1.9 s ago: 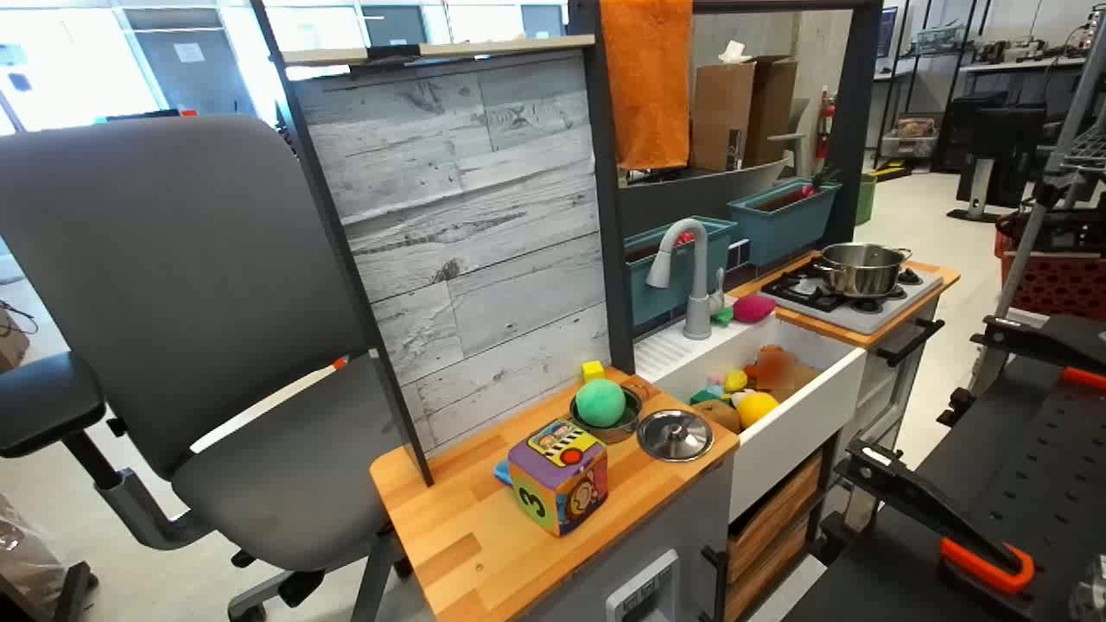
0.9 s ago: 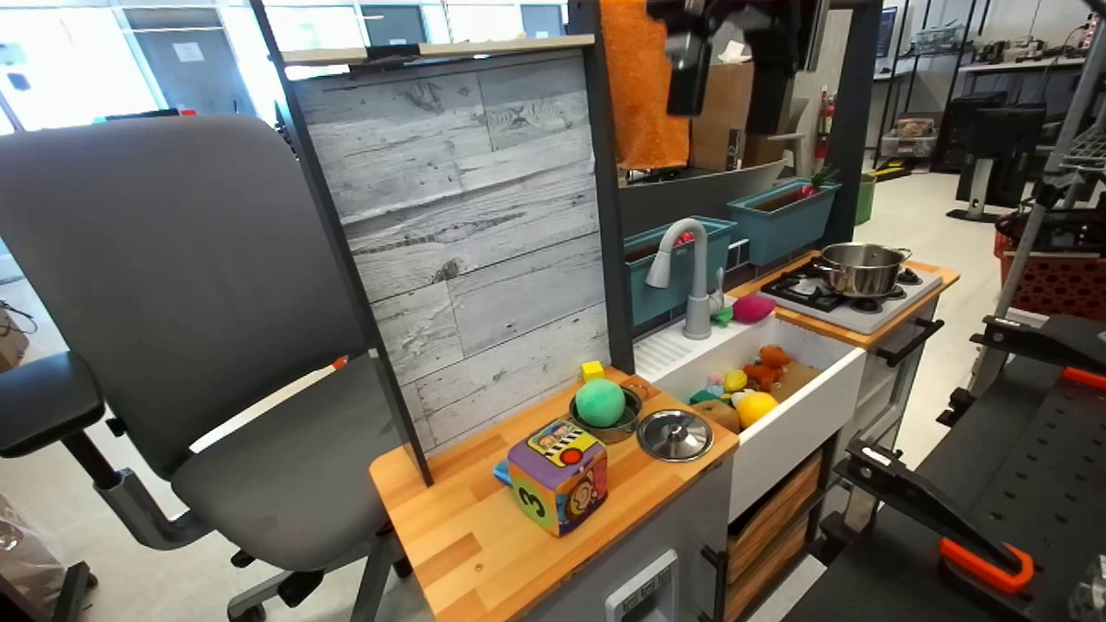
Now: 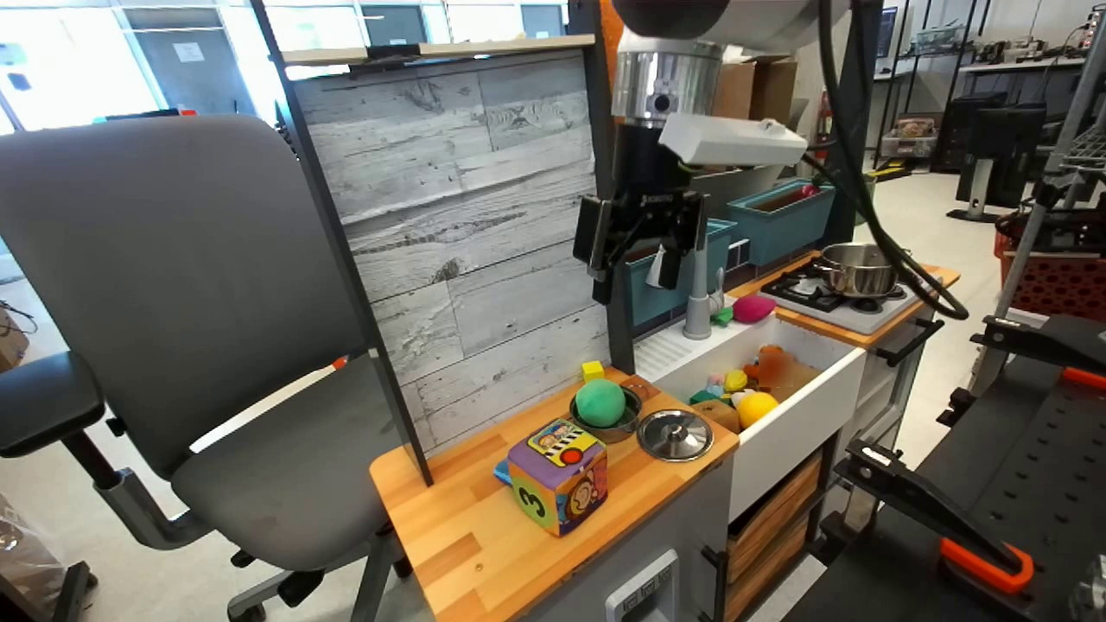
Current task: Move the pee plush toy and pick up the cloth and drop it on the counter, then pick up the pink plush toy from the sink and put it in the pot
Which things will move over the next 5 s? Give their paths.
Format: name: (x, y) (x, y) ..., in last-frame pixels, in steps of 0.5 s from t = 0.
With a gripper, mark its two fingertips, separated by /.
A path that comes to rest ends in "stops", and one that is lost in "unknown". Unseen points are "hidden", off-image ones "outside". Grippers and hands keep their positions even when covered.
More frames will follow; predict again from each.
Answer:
green round plush toy: (600, 403) (600, 403) (600, 403) (599, 402) (598, 402) (596, 401) (579, 390) (557, 391) (538, 398) (512, 415) (477, 442)
gripper: (665, 287)/(605, 302) (655, 319)/(600, 336) (640, 357)/(587, 377) (628, 377)/(577, 399) (610, 390)/(584, 402) (600, 391)/(590, 396) (585, 380)/(574, 385) (564, 377)/(554, 384) (542, 386)/(531, 394) (553, 364)/(516, 387) (562, 352)/(512, 382)

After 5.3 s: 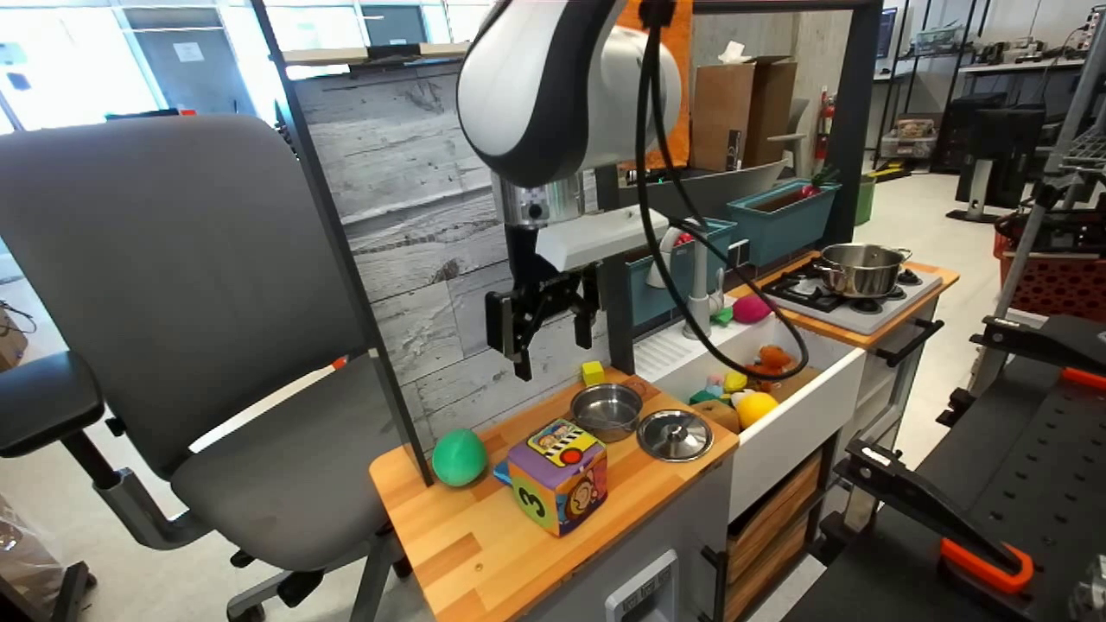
gripper: (583, 345)/(528, 375) (635, 298)/(574, 312) (674, 154)/(609, 146) outside outside (716, 26)/outside (677, 38)/(624, 10) (653, 45)/(604, 21) (633, 48)/(614, 39) (631, 55)/(601, 40) (650, 44)/(590, 14)

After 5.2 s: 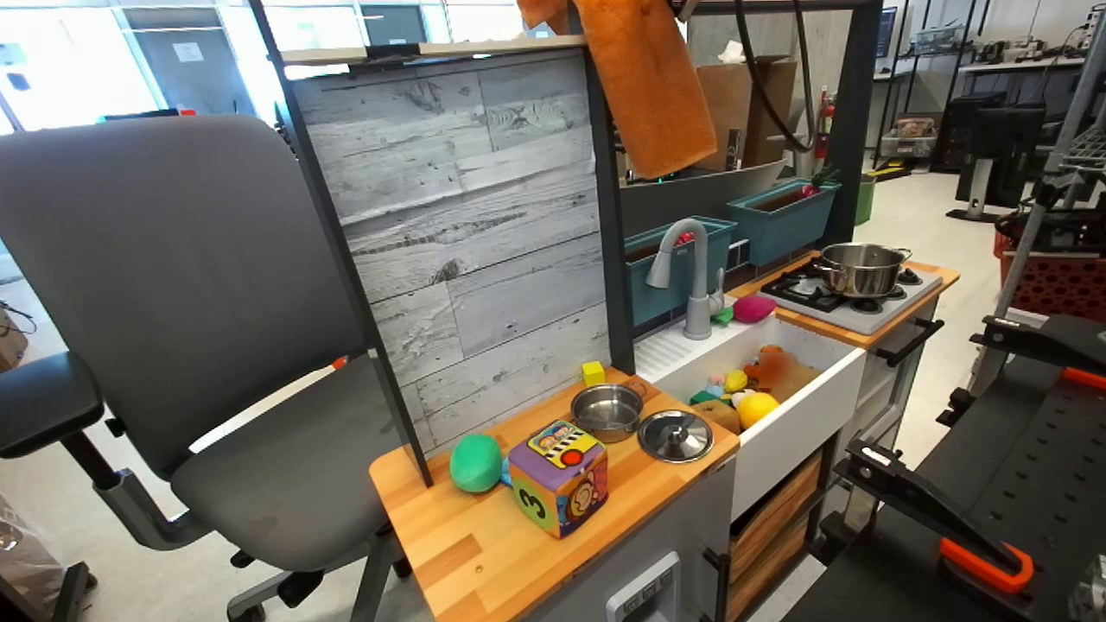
orange cloth: (641, 74) (633, 76) (633, 79) (646, 187) (660, 295) (670, 382) stops
gripper: (644, 39)/(588, 9) (626, 34)/(588, 10) (639, 40)/(588, 5) (662, 42)/(602, 4) (694, 166)/(651, 154) (748, 188)/(685, 179) (771, 185)/(706, 177) (749, 214)/(690, 206) (760, 248)/(702, 242) (795, 259)/(737, 251) (759, 263)/(707, 253)

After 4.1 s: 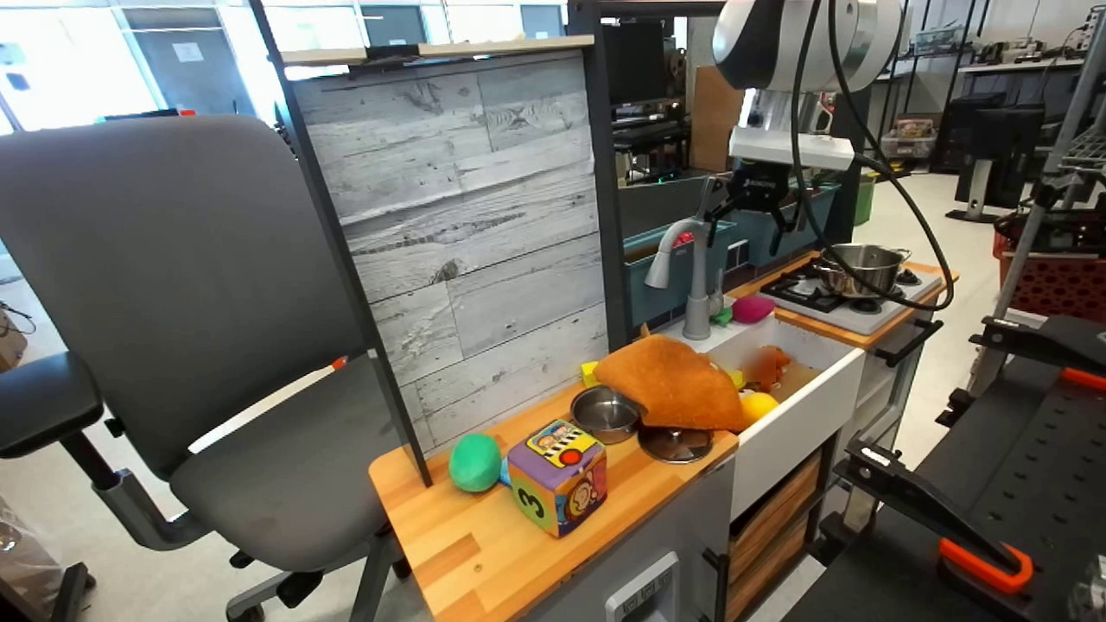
gripper: (770, 253)/(712, 246) (793, 262)/(737, 253) (748, 267)/(697, 257) (746, 275)/(695, 266) (752, 277)/(704, 265) (803, 288)/(755, 273) (802, 301)/(756, 284) (772, 309)/(727, 293) (775, 310)/(730, 296) (772, 318)/(735, 306) (765, 317)/(752, 313)

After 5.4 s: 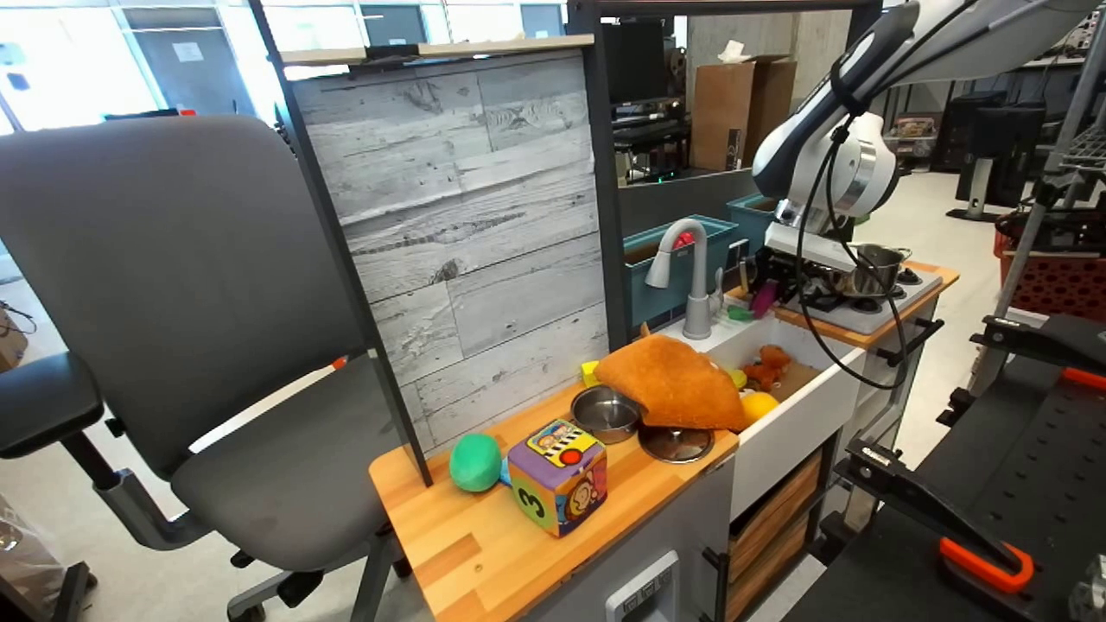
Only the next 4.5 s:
pink plush toy with green leaves: (757, 301) (770, 301) (797, 273) (863, 261) (905, 236) (910, 207) (882, 206) (860, 220) (849, 256) (852, 270)
gripper: (757, 313)/(751, 312) (767, 309)/(762, 308) (787, 275)/(782, 272) (853, 272)/(847, 268) (902, 251)/(897, 246) (904, 216)/(900, 211) (876, 217)/(872, 212) (865, 231)/(852, 213) (876, 237)/(849, 200) (874, 236)/(846, 197)

